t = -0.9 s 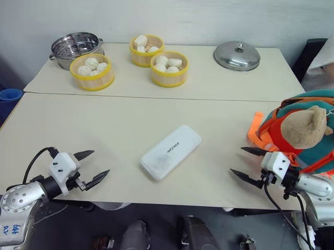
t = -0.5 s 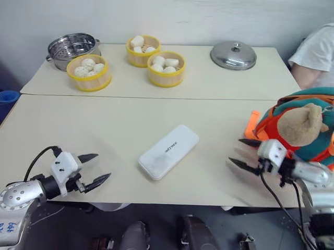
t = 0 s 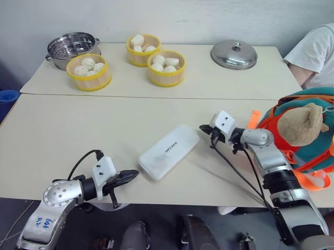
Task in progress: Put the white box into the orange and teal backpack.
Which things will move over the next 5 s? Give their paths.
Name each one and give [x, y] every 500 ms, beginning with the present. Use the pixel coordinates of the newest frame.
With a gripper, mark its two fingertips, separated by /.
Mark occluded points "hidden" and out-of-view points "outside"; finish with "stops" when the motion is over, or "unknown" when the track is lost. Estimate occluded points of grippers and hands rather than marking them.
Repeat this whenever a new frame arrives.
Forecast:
white box: [169, 152] [174, 155] [176, 161] [175, 162] [171, 162] [171, 167] [170, 172] [167, 166] [139, 144] [134, 114] [161, 110]
orange and teal backpack: [306, 135] [306, 135] [306, 135] [306, 135] [306, 135] [306, 135] [306, 135] [300, 132] [265, 125] [246, 130] [241, 134]
beige plush zipper charm: [304, 127] [304, 127] [304, 127] [304, 127] [304, 127] [304, 127] [304, 127] [284, 110] [219, 106] [208, 127] [216, 143]
left gripper: [138, 171]/[139, 173] [140, 155]/[140, 157] [135, 158]/[134, 160] [147, 156]/[143, 158] [158, 155]/[154, 156] [156, 163]/[152, 163] [154, 172]/[151, 169] [153, 168]/[150, 166] [128, 146]/[125, 146] [123, 119]/[120, 121] [146, 117]/[142, 118]
right gripper: [199, 126]/[199, 128] [206, 151]/[206, 153] [215, 161]/[215, 163] [211, 161]/[211, 163] [225, 161]/[220, 163] [276, 169]/[260, 174] [328, 177]/[300, 185] [294, 139]/[273, 149] [224, 133]/[209, 145] [223, 149]/[217, 162] [229, 157]/[225, 170]

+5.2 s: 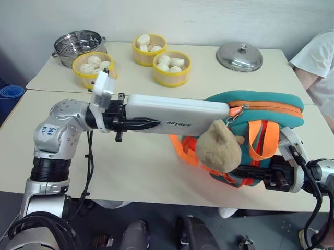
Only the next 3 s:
white box: [177, 116] [225, 120] hidden hidden hidden hidden hidden
orange and teal backpack: [241, 134] [243, 131] [238, 129] [241, 128] [239, 130] [235, 128] [242, 124]
beige plush zipper charm: [219, 147] [213, 135] [214, 143] [218, 136] [197, 123] [163, 120] [174, 117]
left gripper: [161, 122]/[157, 122] [221, 110]/[218, 119] [172, 98]/[174, 125] [214, 117]/[217, 155] [188, 117]/[191, 131] [161, 116]/[163, 125] [170, 113]/[174, 122]
right gripper: [228, 157]/[223, 170] [225, 152]/[220, 164] [223, 147]/[218, 158] [224, 146]/[218, 157] [227, 148]/[220, 158] [229, 147]/[224, 157] [231, 140]/[224, 148]

